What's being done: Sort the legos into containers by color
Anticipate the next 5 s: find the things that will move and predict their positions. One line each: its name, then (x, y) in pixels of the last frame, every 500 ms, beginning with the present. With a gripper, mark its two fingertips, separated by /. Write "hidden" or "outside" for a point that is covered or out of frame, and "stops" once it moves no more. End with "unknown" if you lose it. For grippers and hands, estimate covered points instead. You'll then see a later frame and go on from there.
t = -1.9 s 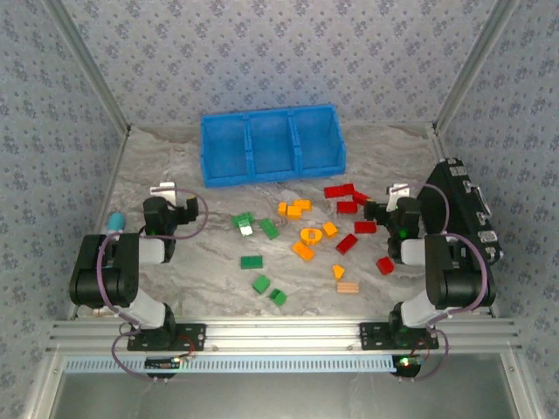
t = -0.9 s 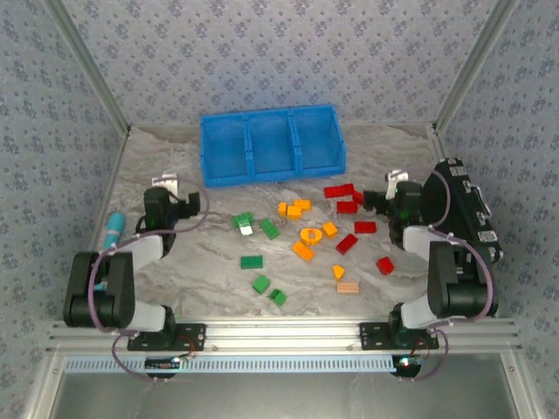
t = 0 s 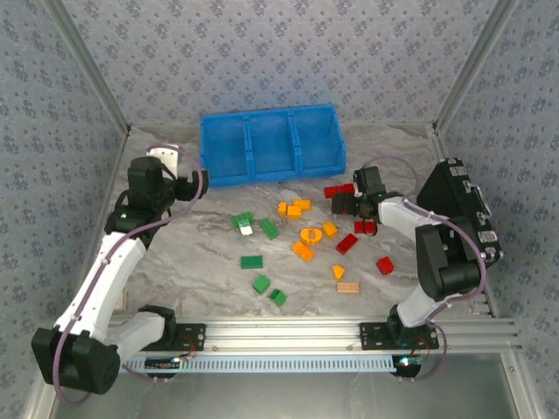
red rectangular lego brick: (347, 207) hidden hidden hidden hidden hidden hidden hidden (318, 162) stops
robot's left gripper: (167, 170)/(201, 172) (164, 178)/(198, 181) (164, 179)/(199, 181) (163, 185)/(198, 188) (162, 188)/(197, 191) (163, 196)/(197, 199) (170, 198)/(203, 201) (171, 204)/(204, 207) (178, 215)/(209, 219) (193, 215)/(223, 227) (187, 201)/(218, 219)
robot's right gripper: (338, 204)/(366, 207) (332, 203)/(357, 205) (336, 208)/(353, 208) (336, 207)/(353, 208) (326, 162)/(344, 163) (314, 149)/(330, 149) (308, 149)/(328, 149) (308, 156)/(330, 153) (316, 181)/(331, 161) (333, 194)/(338, 171) (331, 197)/(334, 175)

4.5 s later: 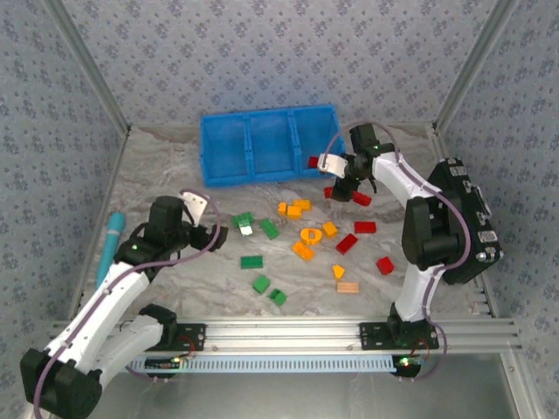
red rectangular lego brick: (334, 192) (334, 192) (334, 192) hidden hidden hidden hidden hidden hidden (314, 145) (314, 145)
robot's left gripper: (193, 215)/(223, 227) (187, 201)/(218, 219) (188, 173)/(218, 199) (184, 179)/(213, 206) (164, 170)/(197, 199) (131, 144)/(175, 173) (151, 144)/(190, 174) (144, 148)/(185, 176) (143, 148)/(185, 176) (148, 150)/(189, 178) (152, 156)/(191, 184)
robot's right gripper: (333, 194)/(338, 170) (331, 197)/(334, 175) (331, 203)/(333, 184) (331, 201)/(332, 192) (331, 201)/(331, 193) (319, 156)/(320, 148) (313, 160)/(314, 150) (312, 160)/(315, 144) (330, 167)/(338, 149) (354, 197)/(367, 181) (354, 207)/(369, 190)

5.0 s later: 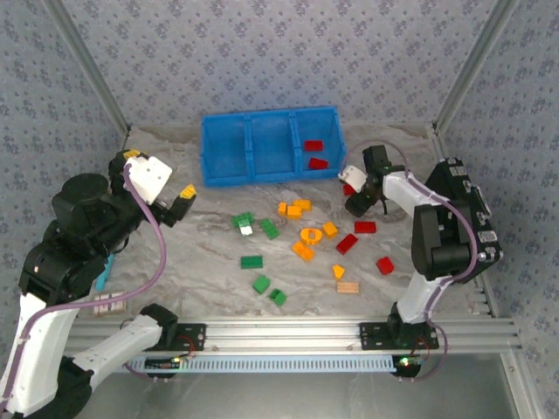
robot's left gripper: (152, 156)/(191, 184) (150, 159)/(190, 186) (146, 155)/(187, 181) (154, 154)/(193, 180) (157, 149)/(195, 176) (169, 135)/(206, 164) (168, 112)/(207, 140) (194, 112)/(228, 142) (201, 120)/(234, 154) (197, 120)/(232, 156) (196, 129)/(231, 164)
robot's right gripper: (354, 207)/(368, 190) (357, 204)/(371, 189) (358, 203)/(366, 194) (358, 203)/(363, 198) (345, 188)/(350, 182) (325, 156)/(329, 150) (316, 156)/(323, 146) (318, 165)/(334, 141) (334, 177)/(361, 162) (348, 224)/(379, 212) (354, 216)/(387, 221)

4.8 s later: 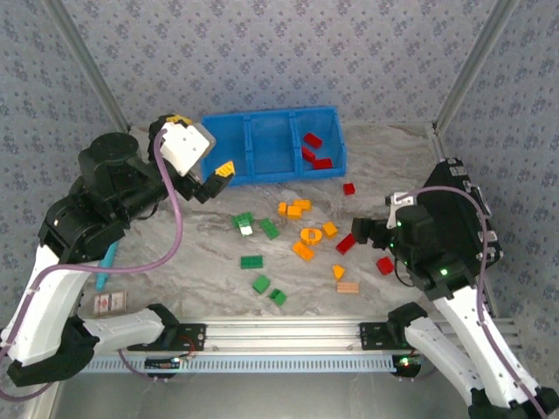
robot's left gripper: (193, 126)/(229, 162) (197, 129)/(232, 164) (210, 133)/(241, 166) (209, 126)/(241, 154) (206, 124)/(239, 150) (205, 125)/(237, 151) (199, 125)/(233, 151) (188, 126)/(224, 152) (181, 126)/(218, 151) (187, 128)/(222, 152) (187, 130)/(222, 154)
robot's right gripper: (358, 220)/(391, 220) (355, 195)/(385, 201) (344, 178)/(370, 180) (340, 178)/(361, 178) (342, 183)/(360, 182) (345, 188)/(358, 187) (349, 190)/(358, 190) (342, 166)/(350, 165) (325, 149)/(333, 148) (320, 154)/(329, 153) (320, 159)/(332, 158)

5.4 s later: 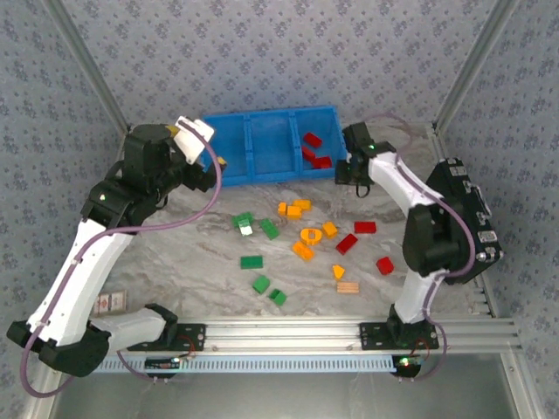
small red square lego brick: (324, 161) (324, 161) (324, 161) (324, 161) (324, 161) (324, 161) (324, 161) (314, 162) stops
red rectangular lego brick: (365, 227) (365, 227) (365, 227) (365, 227) (367, 228) hidden hidden hidden hidden (326, 156) (326, 156)
robot's left gripper: (182, 135)/(218, 159) (189, 140)/(224, 163) (189, 143)/(224, 166) (188, 143)/(223, 167) (189, 145)/(223, 168) (192, 145)/(225, 168) (190, 144)/(224, 167) (193, 144)/(226, 167) (193, 144)/(226, 167) (191, 143)/(225, 167) (185, 143)/(220, 166)
robot's right gripper: (342, 178)/(357, 180) (357, 214)/(375, 227) (364, 221)/(376, 240) (362, 219)/(371, 239) (362, 224)/(367, 235) (358, 219)/(363, 225) (324, 153)/(331, 155) (312, 148)/(322, 151) (326, 167)/(338, 170) (343, 238)/(361, 250) (340, 241)/(358, 255)

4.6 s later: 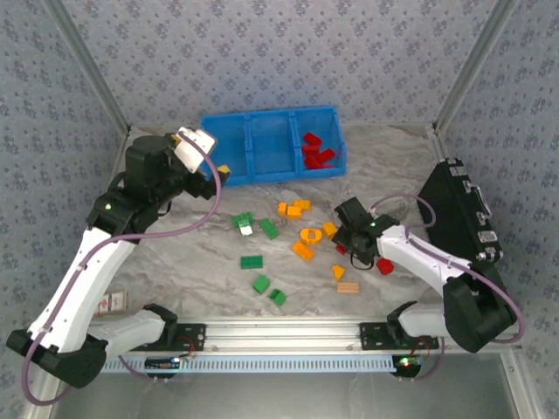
red rectangular lego brick: (347, 244) (349, 245) (351, 246) hidden hidden hidden (315, 157) stops
orange square lego brick: (329, 229) (329, 229) (329, 229) (325, 226) (319, 222) stops
robot's right gripper: (342, 239)/(361, 252) (341, 240)/(358, 255) (345, 242)/(357, 252) (345, 239)/(354, 244) (322, 158)/(330, 161) (312, 153)/(322, 156) (317, 160)/(332, 162) (365, 212)/(388, 217) (373, 255)/(402, 268) (373, 256)/(400, 269) (375, 258)/(396, 268)

